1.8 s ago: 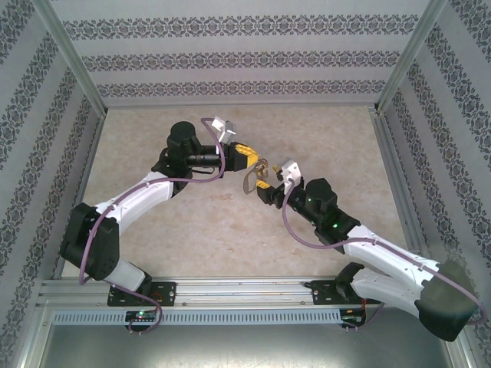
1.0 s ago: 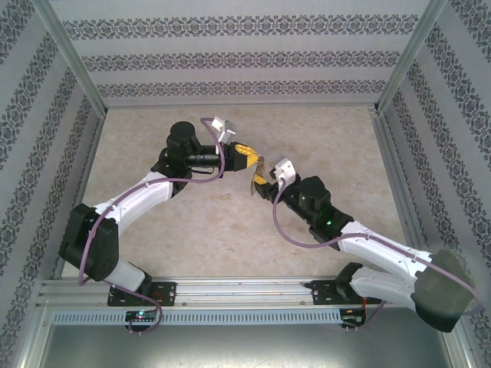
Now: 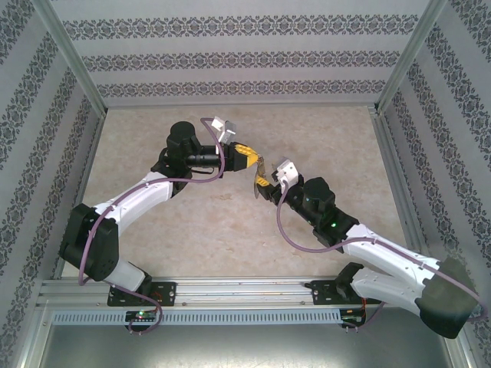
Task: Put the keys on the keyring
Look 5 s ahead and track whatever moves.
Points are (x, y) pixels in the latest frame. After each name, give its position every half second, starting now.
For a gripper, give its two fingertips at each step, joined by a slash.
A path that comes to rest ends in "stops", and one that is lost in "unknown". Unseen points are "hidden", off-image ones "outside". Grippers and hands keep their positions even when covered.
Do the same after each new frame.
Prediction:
robot's right gripper: (258, 177)/(272, 166) (263, 175)/(278, 164) (259, 178)/(273, 167) (256, 176)/(269, 165) (258, 171)/(270, 162) (258, 168)/(268, 161) (263, 165)/(268, 161) (258, 167)/(269, 159) (263, 161)/(270, 157) stops

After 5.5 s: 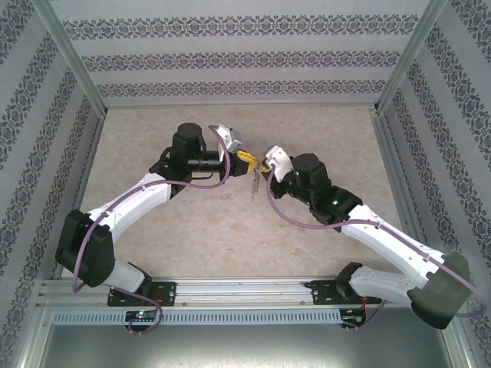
gray metal keyring holder: (256, 181) (256, 181) (257, 182) (257, 183) (264, 175) (257, 165) (238, 154) (223, 164) (225, 171) (223, 175) (223, 175)
key with yellow tag: (265, 167) (265, 168) (265, 169) (265, 169) (267, 161) (256, 147) (239, 133) hidden hidden (236, 202) (236, 202)
robot's left gripper: (257, 163)/(257, 163) (257, 163)/(257, 163) (258, 163)/(258, 163) (258, 164)/(258, 164) (257, 155)/(259, 163) (240, 147)/(253, 169) (216, 138)/(237, 157) (212, 138)/(234, 154) (214, 139)/(235, 156) (201, 138)/(225, 149) (144, 158)/(174, 158)
robot's right gripper: (264, 168)/(265, 167) (266, 171)/(266, 170) (266, 170)/(266, 170) (265, 169)/(265, 169) (269, 162)/(270, 161) (263, 154)/(264, 153) (232, 139)/(233, 139) (234, 183)/(235, 183) (235, 199)/(241, 196) (268, 175)/(292, 170) (341, 158)/(368, 167)

